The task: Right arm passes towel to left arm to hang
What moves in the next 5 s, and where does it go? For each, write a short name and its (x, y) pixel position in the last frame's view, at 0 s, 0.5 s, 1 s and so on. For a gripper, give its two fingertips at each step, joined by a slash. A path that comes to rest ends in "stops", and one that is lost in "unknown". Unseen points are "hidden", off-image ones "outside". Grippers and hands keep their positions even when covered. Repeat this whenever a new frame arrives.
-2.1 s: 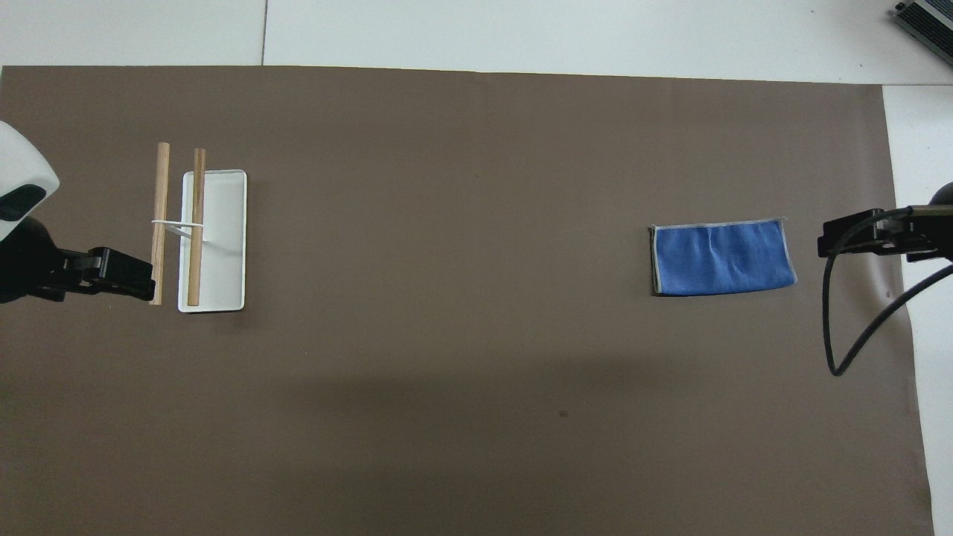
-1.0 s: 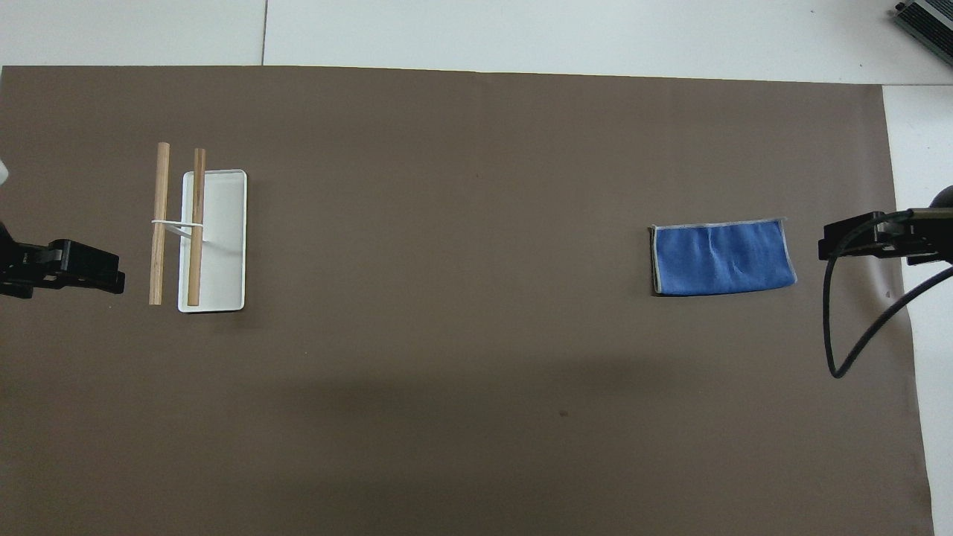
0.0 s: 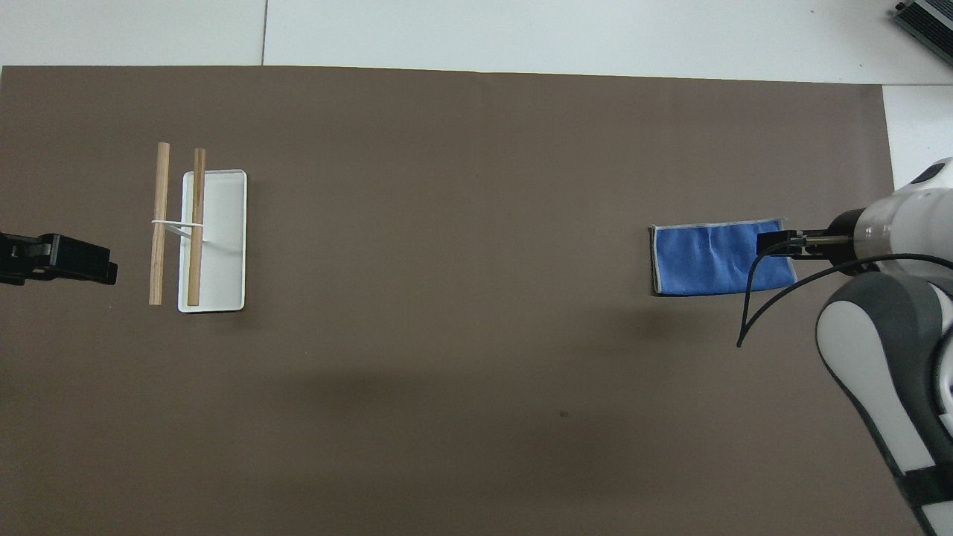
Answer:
blue towel: (722, 258) (722, 258) (722, 258) (722, 257) (720, 255) (697, 240) (660, 227) (595, 228) (546, 232) (508, 232) (473, 235)
robot's left gripper: (108, 271)/(23, 272) (117, 246)/(35, 247) (123, 234)/(42, 234) (120, 232)/(38, 232) (128, 232)/(47, 231) (136, 219)/(55, 217) (122, 220)/(36, 217) (140, 223)/(50, 223) (220, 231)/(145, 247) (250, 213)/(188, 250) (299, 214)/(256, 267)
robot's right gripper: (791, 253)/(733, 252) (761, 257)/(709, 259) (745, 264)/(696, 266) (740, 264)/(698, 265) (722, 262)/(718, 262) (727, 246)/(723, 246) (673, 233)/(669, 233) (605, 235)/(601, 234) (553, 236)/(549, 234) (519, 239)/(516, 236) (484, 239)/(480, 236)

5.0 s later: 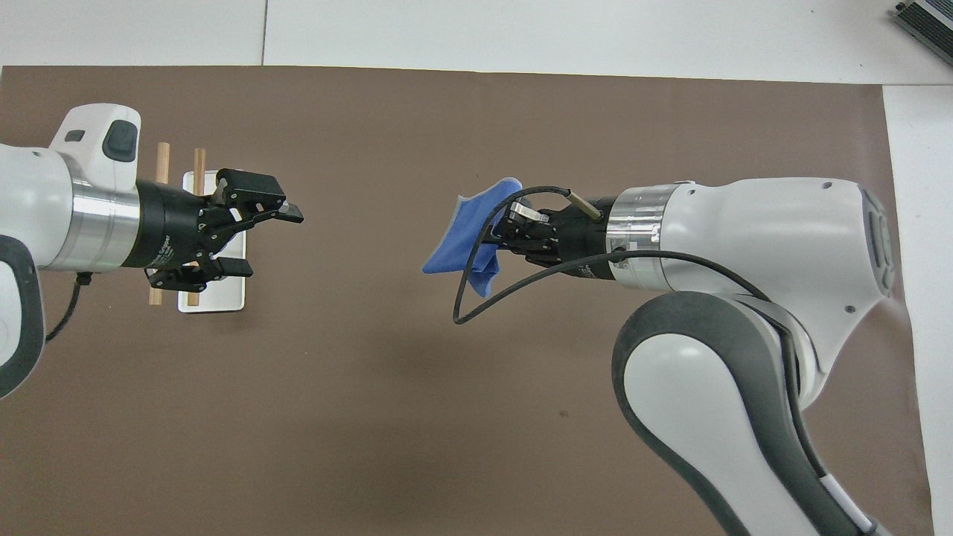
blue towel: (474, 235) (467, 235) (466, 235) (466, 235) (466, 235) (466, 235) (466, 235) (478, 237) (478, 244) (458, 249) (360, 220)
robot's left gripper: (295, 214)/(250, 264) (368, 214)/(345, 281) (403, 229)/(392, 298) (432, 238)/(428, 308) (435, 240)/(433, 309) (438, 235)/(438, 302) (443, 248)/(443, 286) (443, 263)/(443, 268) (442, 264)/(442, 266) (408, 243)/(408, 244) (312, 200)/(312, 201)
robot's right gripper: (486, 238)/(482, 236) (478, 239)/(474, 236) (478, 238)/(475, 235) (479, 238)/(475, 235) (479, 238)/(475, 235) (479, 238)/(475, 235) (479, 238)/(476, 235) (481, 238)/(477, 236) (487, 238)/(481, 234) (577, 250)/(527, 227) (677, 265)/(613, 245)

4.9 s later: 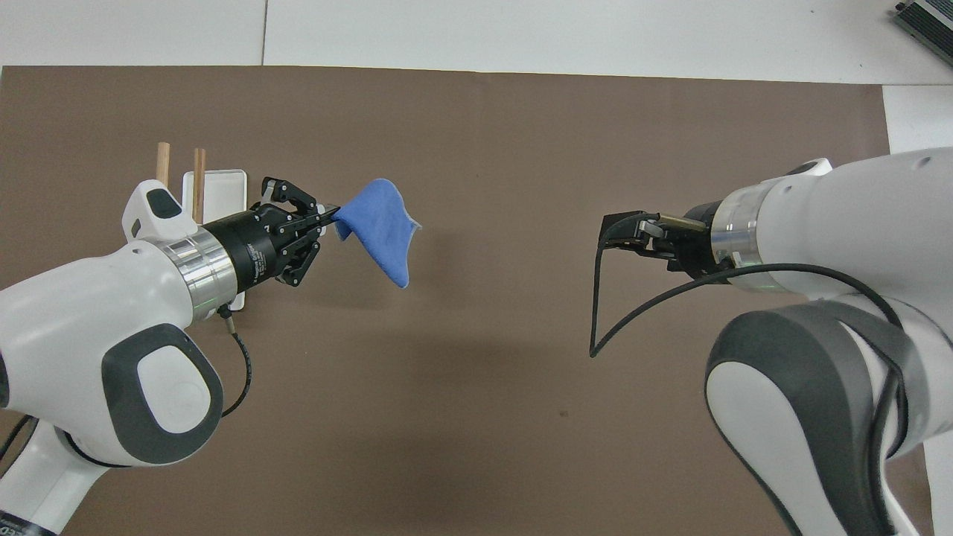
blue towel: (380, 226) (305, 204) (268, 213) (196, 226) (194, 225) (176, 227) (176, 232) (184, 234) (188, 237) stops
robot's left gripper: (335, 208)/(335, 209) (259, 187)/(259, 188) (181, 193)/(180, 194) (120, 194)/(120, 195) (88, 210)/(87, 211) (85, 233)/(84, 234) (97, 251)/(97, 252) (114, 264)/(113, 265) (120, 271)/(120, 272) (125, 269)/(120, 275) (114, 269)/(101, 280)
robot's right gripper: (665, 261)/(603, 240) (694, 268)/(626, 250) (720, 258)/(652, 243) (804, 241)/(725, 232) (869, 240)/(785, 229) (882, 250)/(799, 244) (884, 269)/(804, 262) (872, 271)/(792, 267) (866, 262)/(787, 257) (861, 254)/(782, 250) (861, 252)/(782, 248)

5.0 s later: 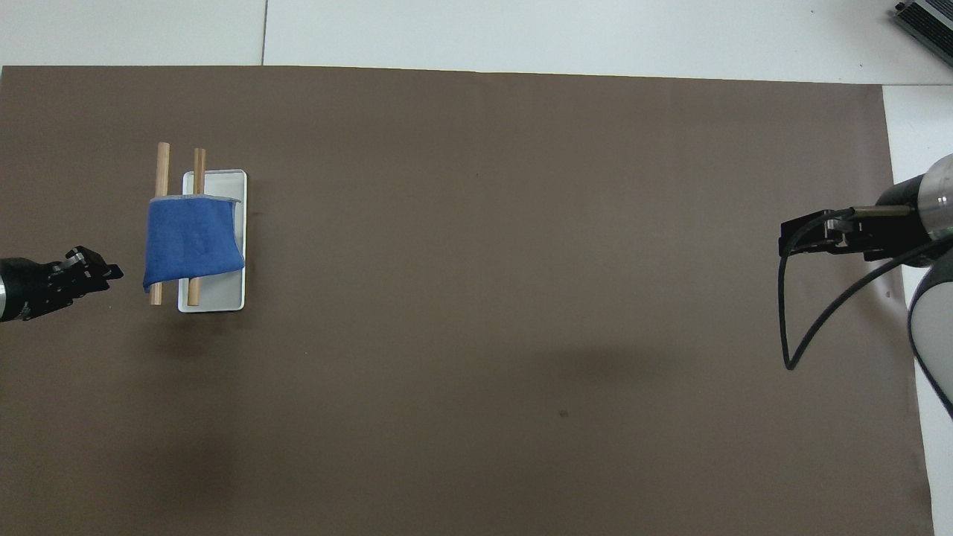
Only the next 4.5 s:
robot's left gripper: (114, 269)/(101, 280) (100, 276)/(84, 283) (64, 260)/(46, 265) (80, 248)/(60, 251) (106, 255)/(86, 256) (143, 263)/(124, 263) (154, 266)/(133, 265) (163, 267)/(128, 266) (171, 248)/(93, 248) (170, 221)/(93, 222)

